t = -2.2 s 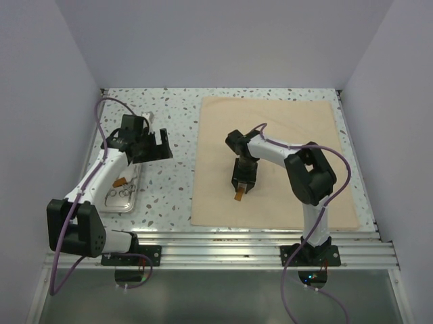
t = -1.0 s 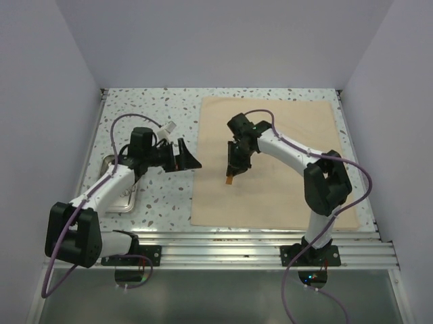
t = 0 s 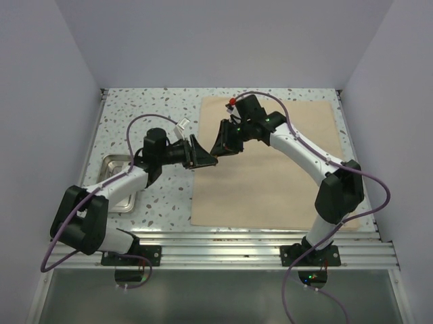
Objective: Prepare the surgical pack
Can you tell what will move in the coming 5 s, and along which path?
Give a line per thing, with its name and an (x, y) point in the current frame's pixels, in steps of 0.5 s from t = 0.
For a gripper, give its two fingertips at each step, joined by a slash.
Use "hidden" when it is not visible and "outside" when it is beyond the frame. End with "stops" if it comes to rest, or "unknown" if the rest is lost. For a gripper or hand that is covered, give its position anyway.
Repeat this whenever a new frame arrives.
orange strip packet: (216, 160) (214, 162) (202, 162) (145, 162) (139, 171) (134, 180) (134, 182) (135, 183) (163, 182) (194, 180) (224, 179)
steel instrument tray: (118, 183) (118, 183) (118, 183) (118, 183) (118, 183) (118, 183) (118, 183) (120, 187) (150, 183) (183, 178) (215, 173)
robot's left gripper: (212, 163)/(217, 161) (215, 162)/(216, 161) (206, 165)/(206, 165) (146, 162)/(146, 162) (124, 178)/(134, 175) (128, 178)/(140, 174) (138, 181)/(143, 180) (139, 181)/(139, 181) (192, 150)/(192, 150) (239, 174)/(239, 174) (221, 174)/(236, 182)
robot's right gripper: (211, 153)/(215, 155) (212, 156)/(215, 158) (215, 149)/(235, 154) (237, 164)/(258, 168) (234, 164)/(254, 167) (233, 164)/(253, 168) (233, 164)/(252, 168) (233, 166)/(252, 170) (242, 161)/(263, 165) (276, 154)/(296, 164) (274, 164)/(294, 174)

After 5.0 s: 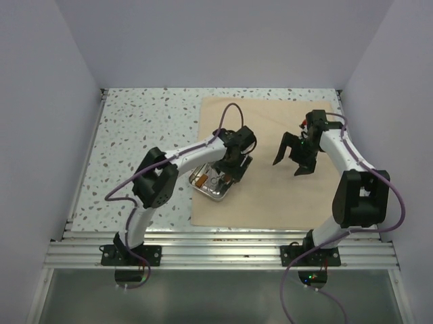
orange strip packet: (227, 179) (223, 175) (223, 174) (217, 173) (192, 165) (191, 165) (191, 165) (192, 163) (206, 161) (237, 166) (253, 179)
steel instrument tray: (219, 173) (219, 169) (219, 168) (210, 166) (184, 156) (183, 155) (183, 155) (185, 153) (201, 151) (232, 156) (248, 166)
beige wrapping cloth: (272, 163) (272, 163) (272, 163) (258, 169) (240, 169) stops
robot's left gripper: (221, 173)/(236, 181) (200, 182)/(209, 185) (206, 205)/(206, 205) (194, 202)/(194, 202) (153, 184)/(153, 184) (148, 168)/(148, 168) (154, 180)/(154, 179) (155, 188)/(156, 187) (153, 183)/(153, 183) (150, 172)/(151, 172) (154, 176)/(156, 176)
robot's right gripper: (274, 164)/(294, 174) (275, 165)/(290, 171) (268, 173)/(269, 174) (240, 180)/(240, 181) (221, 177)/(226, 178) (208, 136)/(225, 135) (207, 141)/(221, 140) (206, 151)/(212, 150) (228, 150)/(228, 150) (256, 155)/(257, 155) (275, 161)/(276, 161)

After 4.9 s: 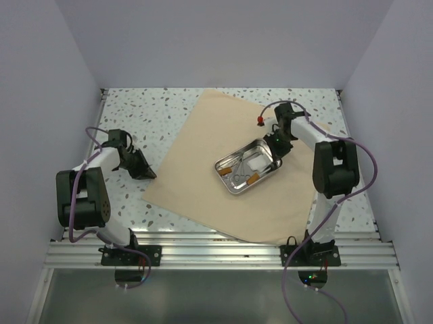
orange strip packet: (253, 179) (254, 180) (254, 181) (252, 181) (236, 179) (233, 179) (231, 179) (230, 179) (221, 180) (218, 177) (224, 175)
steel instrument tray: (248, 166) (249, 167) (250, 168) (248, 168) (235, 165) (232, 166) (231, 166) (229, 166) (221, 167) (220, 163) (226, 162)
beige wrapping cloth: (239, 169) (239, 169) (239, 169) (237, 169) (228, 167) stops
robot's left gripper: (154, 176)/(155, 176) (157, 175)/(161, 173) (178, 178)/(178, 178) (183, 182)/(183, 182) (165, 166)/(165, 166) (153, 165)/(159, 161) (141, 156)/(158, 145) (144, 156)/(164, 147) (138, 163)/(158, 152) stops
robot's right gripper: (274, 161)/(274, 160) (276, 164)/(277, 163) (264, 158)/(284, 155) (281, 146)/(292, 147) (281, 164)/(284, 165) (270, 164)/(282, 167) (252, 152)/(269, 155) (250, 158)/(258, 160) (246, 163)/(248, 163) (248, 163)/(250, 163) (254, 161)/(255, 161)

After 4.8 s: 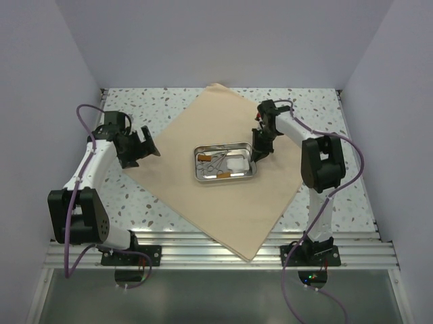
robot's left gripper: (139, 164)/(159, 154) (140, 163)/(160, 154) (140, 163)/(160, 154) (140, 163)/(160, 155) (140, 168)/(159, 159) (140, 167)/(160, 159) (141, 167)/(160, 159) (142, 166)/(161, 158) (141, 167)/(161, 158) (139, 171)/(159, 163) (139, 178)/(159, 169)
robot's right gripper: (252, 161)/(254, 161) (253, 161)/(257, 162) (249, 159)/(269, 162) (254, 152)/(276, 152) (250, 159)/(266, 160) (251, 161)/(261, 161) (253, 163)/(258, 163) (253, 164)/(258, 164) (254, 158)/(275, 157) (248, 220)/(258, 212) (245, 261)/(256, 248)

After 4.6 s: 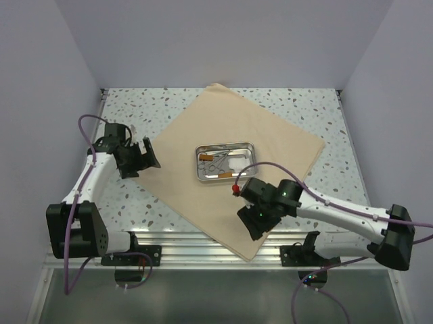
beige wrapping cloth: (225, 167) (225, 167) (225, 167) (225, 167) (225, 164) (221, 153) (220, 147) stops
robot's left gripper: (139, 174)/(159, 166) (138, 178)/(159, 169) (138, 179)/(158, 170) (138, 181)/(159, 172) (138, 181)/(159, 172) (123, 176)/(145, 166) (118, 176)/(139, 165) (118, 160)/(138, 148) (117, 160)/(138, 149) (116, 162)/(136, 150) (116, 164)/(136, 152)
robot's right gripper: (253, 237)/(263, 229) (243, 261)/(253, 249) (240, 260)/(246, 252) (245, 260)/(250, 254) (245, 247)/(245, 247) (224, 171)/(224, 171) (217, 116)/(217, 116) (219, 120)/(219, 120) (226, 125)/(226, 125) (221, 126)/(221, 126) (222, 129)/(222, 129)

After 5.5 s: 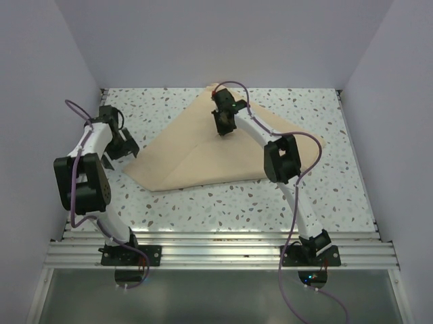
beige wrapping cloth: (220, 144) (220, 144) (221, 144) (226, 142) (236, 139) (239, 140) (228, 142) (221, 144) stops
robot's left gripper: (114, 169)/(134, 157) (120, 174)/(135, 164) (124, 170)/(135, 163) (136, 158)/(136, 158) (191, 110)/(191, 110) (191, 124)/(191, 124) (136, 159)/(137, 158) (112, 190)/(125, 180) (118, 177)/(130, 167) (118, 173)/(131, 165) (124, 163)/(134, 159)

